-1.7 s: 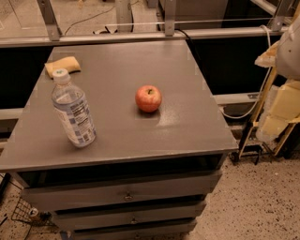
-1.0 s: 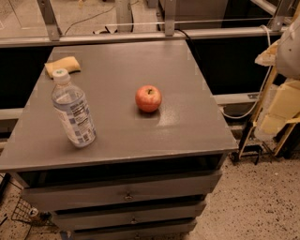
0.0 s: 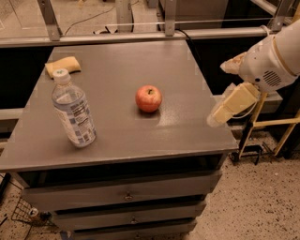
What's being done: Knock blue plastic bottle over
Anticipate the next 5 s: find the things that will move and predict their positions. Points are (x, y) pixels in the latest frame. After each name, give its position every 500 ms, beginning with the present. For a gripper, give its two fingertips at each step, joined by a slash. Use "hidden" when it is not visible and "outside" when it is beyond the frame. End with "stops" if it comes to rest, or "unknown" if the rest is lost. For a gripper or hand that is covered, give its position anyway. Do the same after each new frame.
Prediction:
robot gripper: (211, 123)/(222, 67) (210, 122)/(222, 64) (191, 115)/(203, 54) (163, 111)/(172, 50) (145, 119)/(150, 60) (129, 125)/(134, 69) (106, 130)/(114, 76) (89, 133)/(96, 77) (75, 138)/(84, 76) (70, 133)/(79, 83) (65, 127)/(75, 90)

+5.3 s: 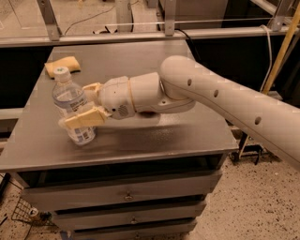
clear plastic bottle with blue label: (74, 108) (77, 105) (84, 97) (85, 90) (86, 95) (88, 106) (89, 117) (88, 118) (87, 119) (86, 119) (86, 116)
robot gripper: (61, 124)/(71, 95) (65, 120)/(75, 93) (73, 112)/(82, 85) (79, 106)/(82, 79) (83, 111)/(84, 84) (86, 121)/(87, 93) (89, 132)/(90, 103) (88, 133)/(89, 104) (87, 134)/(88, 105) (91, 134)/(91, 103) (104, 130)/(100, 94)

